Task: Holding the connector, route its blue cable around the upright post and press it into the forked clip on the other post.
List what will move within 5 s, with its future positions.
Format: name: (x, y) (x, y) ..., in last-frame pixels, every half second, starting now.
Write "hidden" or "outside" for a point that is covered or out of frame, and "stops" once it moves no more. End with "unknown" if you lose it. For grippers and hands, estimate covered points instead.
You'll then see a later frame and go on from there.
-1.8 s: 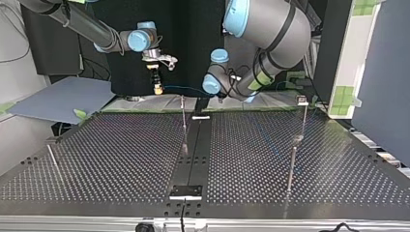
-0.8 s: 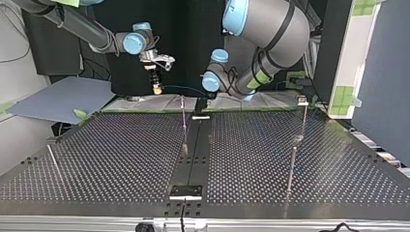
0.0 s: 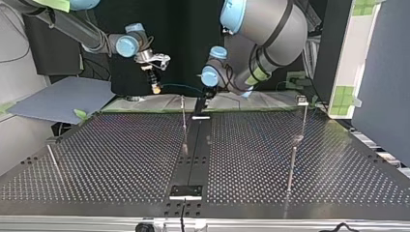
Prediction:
blue cable with connector: (237, 101) (238, 97) (239, 95) (241, 94) (242, 93) stops
robot's left gripper: (207, 101) (203, 99) (198, 96) (197, 96) (194, 94) (194, 94) (196, 95) (196, 96) (194, 97) (197, 98) (197, 96)
robot's right gripper: (158, 89) (155, 91) (155, 92) (155, 92) (156, 93) (155, 93) (155, 93) (155, 94) stops

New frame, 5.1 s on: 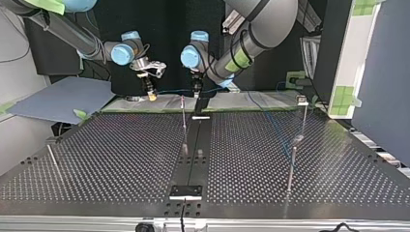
blue cable with connector: (245, 93) (244, 93) (244, 94) (243, 94) (242, 94) (240, 94) (237, 96) (236, 96) (235, 97) (235, 100) (234, 102)
robot's left gripper: (196, 97) (199, 98) (199, 99) (199, 99) (199, 98) (198, 95) (195, 100) (196, 102) (196, 103) (196, 108) (199, 110)
robot's right gripper: (154, 96) (154, 96) (154, 96) (153, 96) (152, 96) (150, 96) (148, 98) (146, 99) (146, 100) (146, 101) (146, 104)

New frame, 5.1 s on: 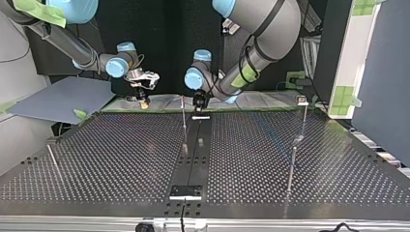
blue cable with connector: (234, 103) (234, 103) (232, 104) (231, 104) (231, 102) (231, 100) (231, 99) (231, 99) (233, 97) (237, 95) (240, 94)
robot's left gripper: (199, 110) (200, 110) (198, 105) (196, 101) (192, 98) (190, 89) (190, 89) (194, 92) (199, 88) stops

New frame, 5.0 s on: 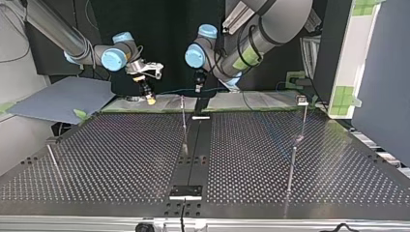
robot's left gripper: (199, 88) (200, 91) (199, 96) (201, 97) (201, 97) (197, 95) (196, 95) (195, 95) (194, 97) (194, 99) (193, 103)

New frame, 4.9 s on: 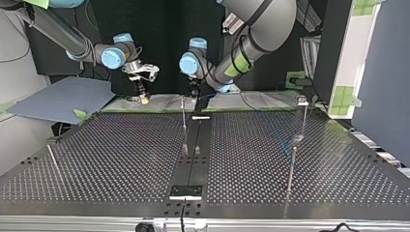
blue cable with connector: (239, 95) (238, 95) (238, 95) (237, 98) (236, 100) (234, 102) (233, 104) (232, 106) (231, 105) stops
robot's left gripper: (193, 102) (194, 103) (194, 104) (195, 105) (197, 111) (198, 114) (199, 116) (197, 113) (195, 108) (194, 106) (195, 99)
robot's right gripper: (146, 99) (145, 99) (146, 98) (145, 99) (143, 101) (142, 104) stops

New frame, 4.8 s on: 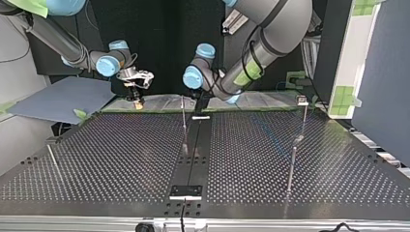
blue cable with connector: (230, 104) (230, 102) (230, 99) (230, 98) (230, 98) (229, 98) (227, 99) (225, 99) (223, 100) (220, 104) (219, 104)
robot's left gripper: (194, 101) (193, 98) (192, 93) (191, 94) (192, 93) (189, 91) (191, 93) (194, 93) (198, 91) (204, 88) (211, 81)
robot's right gripper: (140, 105) (140, 104) (140, 104) (141, 104) (141, 104) (141, 104) (140, 104) (138, 104) (131, 104) stops

